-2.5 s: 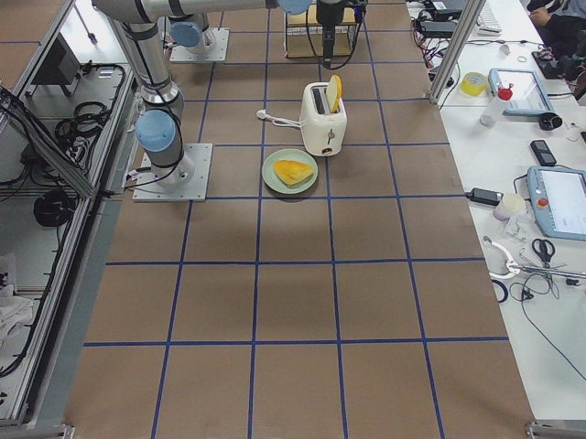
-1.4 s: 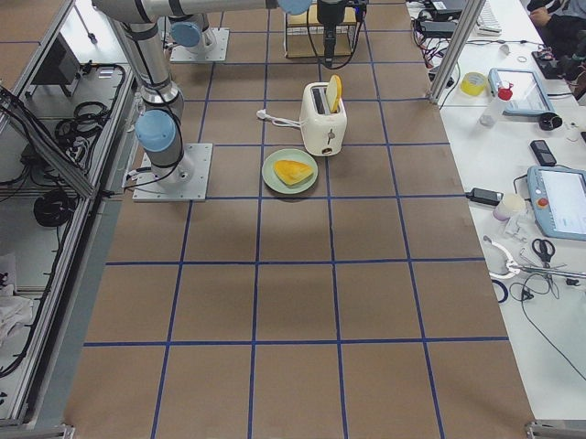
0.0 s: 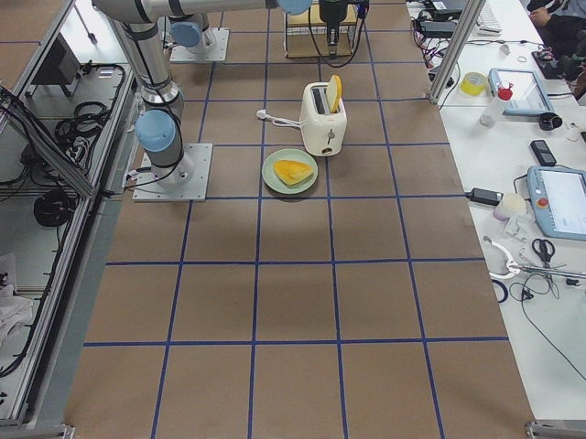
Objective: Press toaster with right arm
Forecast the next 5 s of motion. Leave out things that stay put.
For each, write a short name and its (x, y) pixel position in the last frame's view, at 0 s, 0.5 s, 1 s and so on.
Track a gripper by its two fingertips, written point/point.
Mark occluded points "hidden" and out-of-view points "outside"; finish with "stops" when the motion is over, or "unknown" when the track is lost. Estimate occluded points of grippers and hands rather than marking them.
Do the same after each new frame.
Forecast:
robot's right gripper: (333, 59)/(333, 59) (335, 60)/(335, 60) (345, 77)/(345, 77) (347, 105)/(347, 105) (339, 123)/(339, 123) (338, 129)/(338, 130) (333, 132)/(333, 133) stops

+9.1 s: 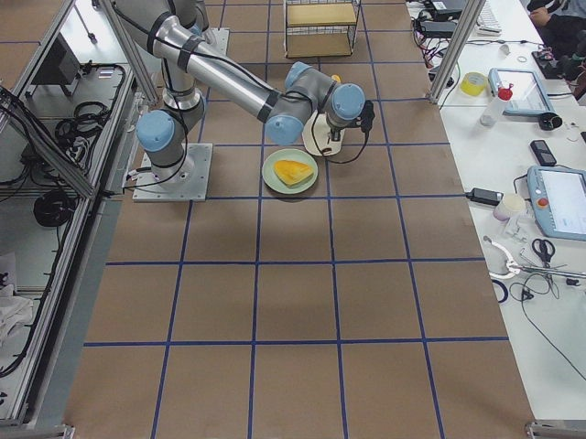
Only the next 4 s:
robot's right gripper: (333, 125)/(333, 125) (334, 104)/(334, 104) (331, 73)/(331, 73) (324, 63)/(324, 63) (324, 64)/(324, 64) (331, 64)/(331, 64) (338, 62)/(338, 62) (339, 55)/(339, 67) (339, 49)/(340, 67)

